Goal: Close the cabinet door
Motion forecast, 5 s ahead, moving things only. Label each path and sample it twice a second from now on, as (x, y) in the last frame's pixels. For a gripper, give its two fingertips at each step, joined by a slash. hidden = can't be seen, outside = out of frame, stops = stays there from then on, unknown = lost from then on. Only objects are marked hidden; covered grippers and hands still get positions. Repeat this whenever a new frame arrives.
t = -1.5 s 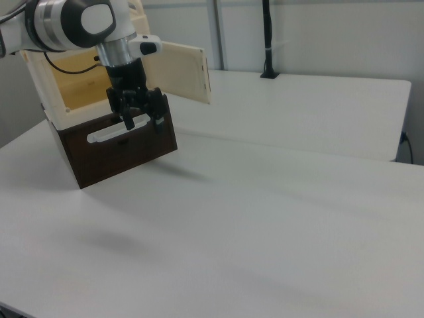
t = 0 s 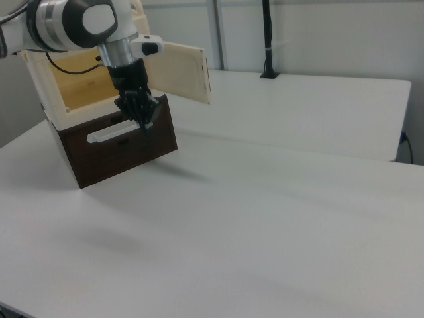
cream cabinet door with orange handle: (175, 70) (175, 70) (175, 70) (174, 70) (173, 70) (169, 72) (158, 76) (135, 76) (112, 75) (101, 75) (101, 75)
gripper: (150, 137)/(150, 136) (165, 114)/(165, 114) (186, 50)/(186, 50) (204, 30)/(203, 30) (209, 36)/(209, 36) (205, 52)/(205, 52) (188, 64)/(188, 64) (135, 76)/(135, 76) (80, 76)/(79, 76) (79, 77)/(78, 77) (86, 91)/(85, 91)

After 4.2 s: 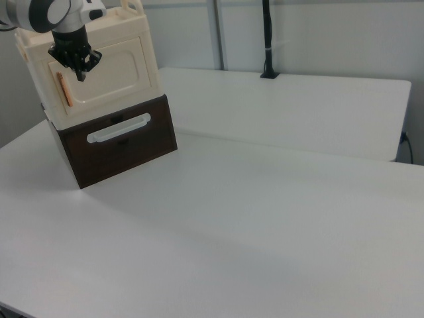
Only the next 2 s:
gripper: (83, 80)/(83, 80) (76, 78)/(76, 78) (108, 108)/(108, 108) (152, 138)/(152, 137) (158, 135)/(146, 132)

